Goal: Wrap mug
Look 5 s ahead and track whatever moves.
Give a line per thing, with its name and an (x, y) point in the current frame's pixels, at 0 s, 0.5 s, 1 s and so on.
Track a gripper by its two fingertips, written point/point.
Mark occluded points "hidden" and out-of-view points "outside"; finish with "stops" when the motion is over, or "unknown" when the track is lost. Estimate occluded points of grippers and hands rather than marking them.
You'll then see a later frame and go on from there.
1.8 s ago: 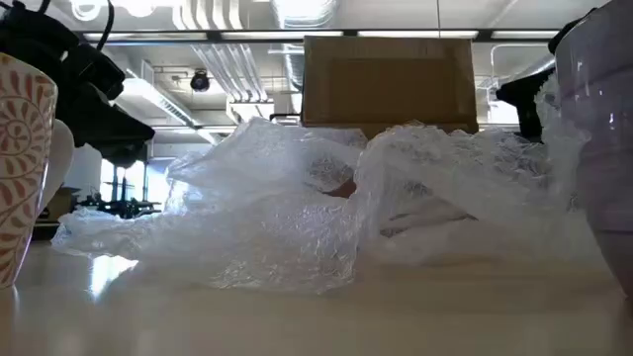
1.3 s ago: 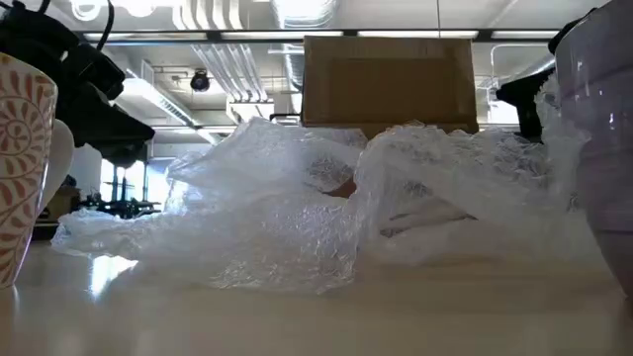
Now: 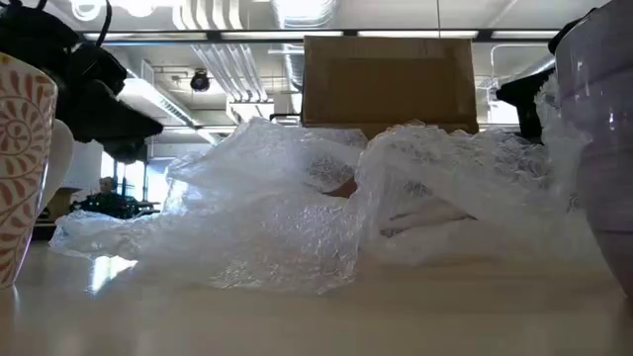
large bubble wrap sheet: (235, 210) (235, 210) (205, 213) (182, 215) (188, 212) (188, 213) (209, 202) (219, 188) (213, 179) (208, 170) (183, 172)
crumpled bubble wrap sheet: (480, 188) (480, 188) (480, 188) (480, 188) (480, 188) (480, 188) (480, 188) (481, 187) (483, 185) (485, 184) (507, 192)
left gripper: (163, 128)/(144, 152) (173, 8)/(152, 83) (173, 124)/(164, 153) (184, 195)/(183, 189) (231, 111)/(222, 110) (208, 149)/(208, 145) (229, 157)/(229, 153) (249, 136)/(245, 133) (240, 117)/(235, 115) (230, 98)/(226, 97) (185, 101)/(179, 101)
right gripper: (497, 94)/(520, 136) (497, 94)/(520, 136) (497, 94)/(520, 136) (497, 94)/(520, 136) (497, 94)/(520, 136) (497, 92)/(520, 136) (492, 77)/(518, 131) (445, 106)/(476, 151) (372, 173)/(409, 192) (300, 240)/(341, 233) (296, 203)/(318, 199)

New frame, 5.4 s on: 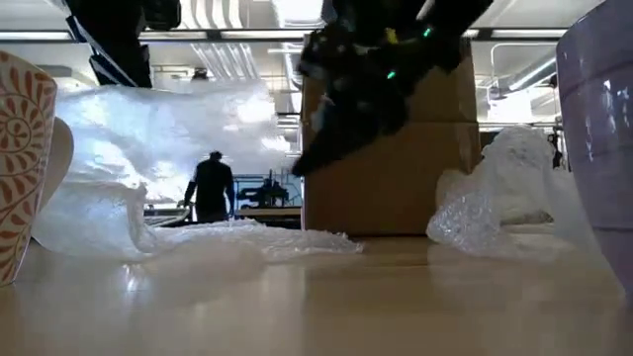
large bubble wrap sheet: (163, 173) (176, 183) (188, 194) (196, 198) (217, 194) (240, 188) (230, 193) (228, 202) (229, 195) (221, 175) (197, 158)
crumpled bubble wrap sheet: (524, 198) (524, 198) (524, 198) (524, 198) (538, 195) (556, 192) (556, 193) (556, 194) (561, 197) (568, 202) (570, 203)
brown cardboard box: (390, 137) (390, 137) (390, 137) (390, 137) (390, 137) (390, 137) (390, 137) (387, 137) (394, 136) (414, 134) (415, 132)
left gripper: (148, 103)/(142, 104) (190, 126)/(184, 126) (232, 149)/(227, 148) (252, 168)/(247, 166) (195, 142)/(195, 139) (113, 106)/(119, 105) (127, 100)/(126, 137) (167, 106)/(155, 163) (128, 157)/(128, 155) (50, 76)/(57, 75) (23, 16)/(29, 17)
right gripper: (294, 173)/(300, 171) (288, 198)/(294, 196) (282, 223)/(289, 221) (283, 234)/(290, 233) (331, 235)/(339, 234) (394, 233)/(402, 233) (385, 227)/(394, 227) (345, 221)/(358, 221) (319, 225)/(334, 225) (343, 227)/(351, 227) (343, 222)/(351, 222)

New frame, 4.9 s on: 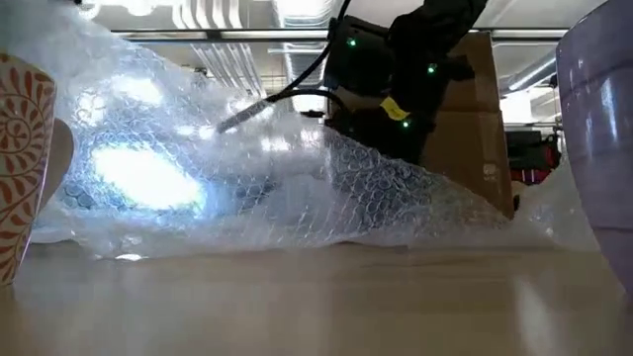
large bubble wrap sheet: (198, 158) (193, 158) (193, 158) (198, 166) (203, 170) (198, 166) (210, 164) (191, 170) (180, 168) (172, 171) (165, 169)
left gripper: (20, 15)/(26, 17) (36, 20)/(42, 20) outside (83, 55)/(77, 54) (147, 71)/(141, 70) (46, 97)/(51, 95) (14, 117)/(22, 115) (15, 112)/(23, 110) (19, 96)/(27, 96) (28, 98)/(36, 98) (34, 102)/(42, 102)
right gripper: (346, 225)/(354, 225) (328, 206)/(337, 206) (316, 196)/(325, 198) (326, 212)/(335, 212) (370, 214)/(378, 212) (336, 206)/(345, 206) (346, 211)/(355, 211) (348, 216)/(357, 216) (328, 179)/(335, 178) (294, 58)/(289, 48) (105, 22)/(123, 11)

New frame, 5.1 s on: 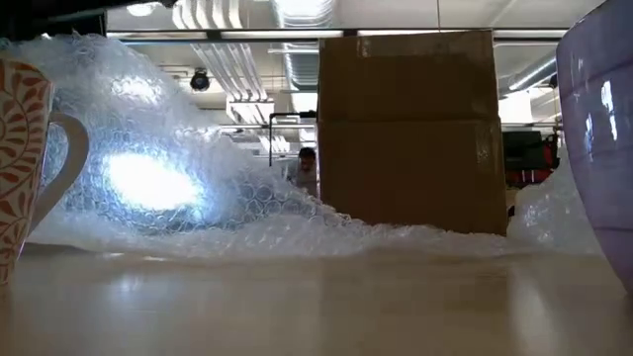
orange patterned mug: (19, 168) (37, 167) (127, 105) (250, 57) (326, 164) (360, 158) (182, 103) (126, 167) (88, 172) (79, 173) (79, 173)
large bubble wrap sheet: (163, 168) (166, 168) (165, 167) (153, 165) (153, 166) (193, 261) (192, 260) stops
left gripper: (35, 103)/(43, 103) (29, 97)/(37, 97) (13, 81)/(21, 81) (4, 69)/(10, 69) outside outside outside (21, 91)/(12, 95) (61, 95)/(50, 100) (49, 95)/(40, 99) (45, 95)/(37, 99)
right gripper: (59, 20)/(84, 10) (8, 90)/(34, 68) (18, 166)/(55, 127) outside (355, 195)/(341, 182) (377, 152)/(366, 141) (175, 89)/(184, 76) (114, 169)/(126, 153) (89, 106)/(70, 85) (310, 111)/(274, 75) (396, 216)/(378, 207)

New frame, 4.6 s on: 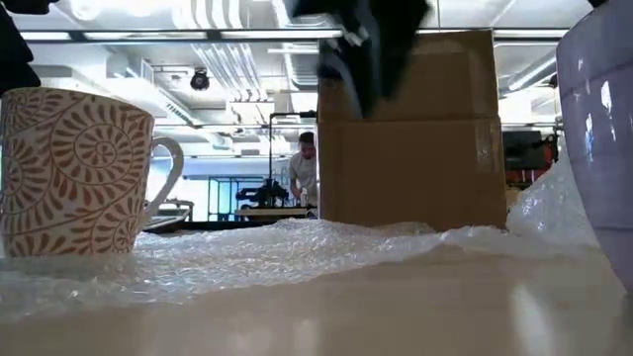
orange patterned mug: (79, 173) (79, 173) (79, 174) (77, 175) (76, 176) (74, 176) (72, 176) (65, 175) (58, 174) (51, 171) (66, 175)
large bubble wrap sheet: (188, 259) (188, 259) (218, 208) (165, 197) (125, 186) (130, 178) (127, 171) (94, 167) (81, 167) (83, 169) (91, 176)
left gripper: (44, 95)/(36, 99) (46, 95)/(38, 99) (46, 95)/(38, 99) outside outside (49, 84)/(37, 88) (41, 91)/(31, 95) (28, 77)/(18, 81) (30, 77)/(18, 81) (35, 95)/(24, 98) (54, 103)/(43, 106)
right gripper: (366, 117)/(328, 77) (404, 241)/(391, 239) (320, 146)/(315, 141) (191, 113)/(186, 108) (86, 84)/(82, 78) (177, 81)/(161, 65) (263, 88)/(235, 57) (136, 88)/(121, 68) (101, 83)/(89, 73) (138, 64)/(129, 57) (129, 61)/(121, 53)

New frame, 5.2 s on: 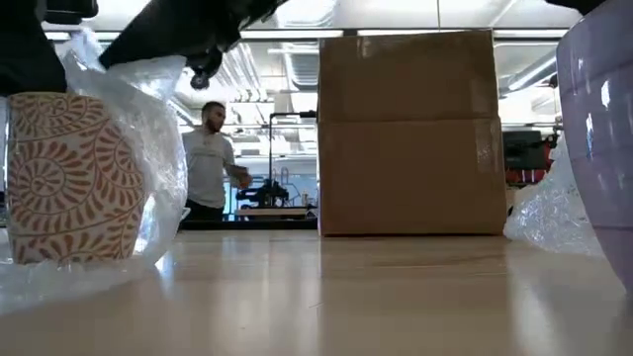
orange patterned mug: (78, 179) (81, 174) (81, 174) (80, 175) (78, 177) (77, 177) (85, 178) (95, 177) (105, 173) (137, 172) (153, 174)
large bubble wrap sheet: (95, 180) (97, 178) (97, 176) (96, 178) (95, 181) (95, 179) (100, 184) (103, 193) (112, 196) (131, 200) (137, 200)
left gripper: (67, 103)/(55, 107) (54, 77)/(42, 79) outside (38, 70)/(30, 75) (79, 95)/(64, 99) (69, 69)/(47, 76) (81, 90)/(66, 95) (99, 104)/(90, 106) (88, 94)/(80, 93) (91, 102)/(83, 102) (96, 114)/(88, 116)
right gripper: (107, 68)/(99, 59) (119, 94)/(111, 87) (119, 94)/(111, 87) (123, 94)/(115, 88) (126, 95)/(119, 89) (121, 96)/(114, 91) (131, 76)/(124, 69) (128, 83)/(120, 76) (128, 102)/(120, 95) (131, 112)/(124, 105) (126, 97)/(117, 89)

